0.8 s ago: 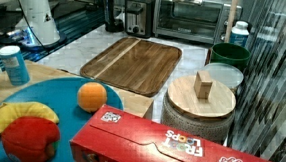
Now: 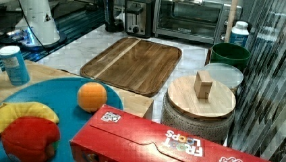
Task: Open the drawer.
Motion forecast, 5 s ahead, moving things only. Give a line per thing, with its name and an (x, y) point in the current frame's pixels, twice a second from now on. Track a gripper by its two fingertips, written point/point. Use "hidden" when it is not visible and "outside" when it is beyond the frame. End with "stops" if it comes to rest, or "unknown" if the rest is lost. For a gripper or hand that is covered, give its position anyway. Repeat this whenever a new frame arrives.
black robot gripper: outside outside (128, 17)/(145, 11) (116, 39)/(133, 31) (103, 61)/(122, 51) (98, 73)/(118, 62) (98, 77)/(118, 68) (98, 81)/(118, 73) (98, 83)/(118, 77) (96, 84)/(117, 77) (98, 81)/(120, 75)

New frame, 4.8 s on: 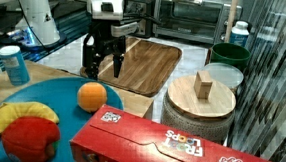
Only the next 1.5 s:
wooden drawer with black handle: (75, 104) (83, 98) (90, 91) (104, 80)
black robot gripper: (94, 84)/(116, 77) (105, 78)/(125, 72) (115, 72)/(133, 66) (129, 61)/(142, 57)

